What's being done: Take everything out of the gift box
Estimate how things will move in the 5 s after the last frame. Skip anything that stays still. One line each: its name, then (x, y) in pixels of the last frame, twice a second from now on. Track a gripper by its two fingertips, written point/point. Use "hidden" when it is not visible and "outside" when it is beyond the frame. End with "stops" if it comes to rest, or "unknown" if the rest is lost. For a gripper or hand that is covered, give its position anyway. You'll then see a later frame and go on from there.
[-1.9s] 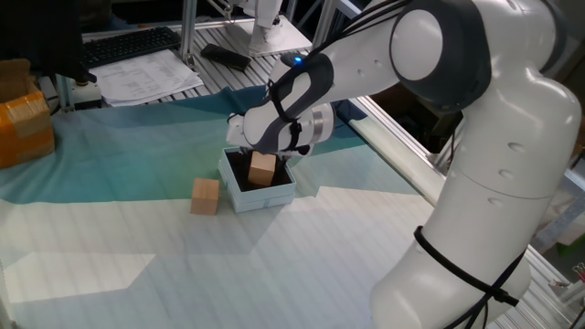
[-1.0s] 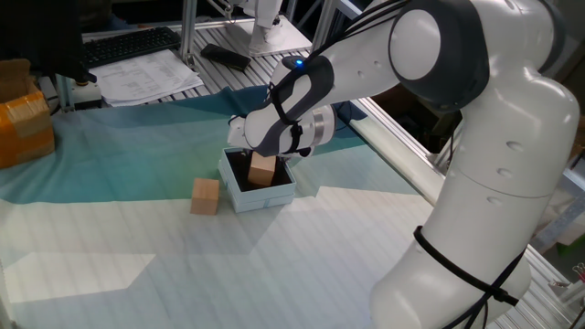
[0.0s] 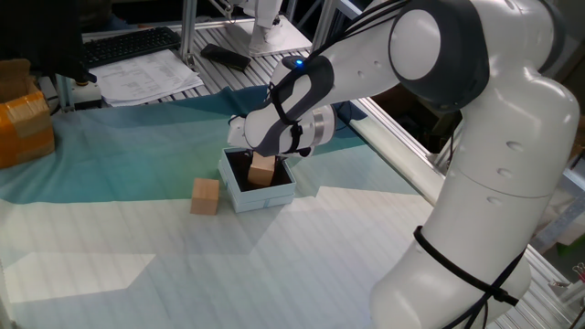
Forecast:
wooden cube: (261, 169) (261, 166) (261, 163) (259, 164) (256, 159) (252, 158) (242, 161) (231, 166) (225, 169) stops
gripper: (275, 172)/(246, 168) (273, 169)/(252, 166) (272, 166)/(250, 163) (270, 165)/(248, 164) (269, 163)/(246, 161) (267, 161)/(244, 159) (257, 160)/(232, 159) (247, 166)/(222, 164) (237, 172)/(212, 169) stops

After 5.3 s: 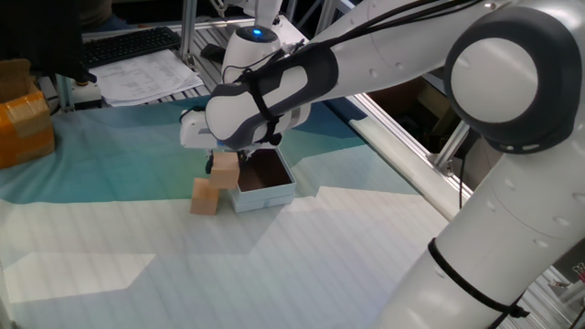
wooden cube: (225, 170) (218, 174) (209, 179) (206, 181) stops
gripper: (237, 171)/(212, 171) (228, 177)/(203, 177) (218, 184)/(193, 184) (218, 183)/(192, 183) (218, 183)/(192, 183) (218, 183)/(192, 183) (224, 182)/(186, 182) (228, 177)/(190, 179) (237, 168)/(199, 170) (246, 160)/(209, 165) (259, 152)/(224, 159)

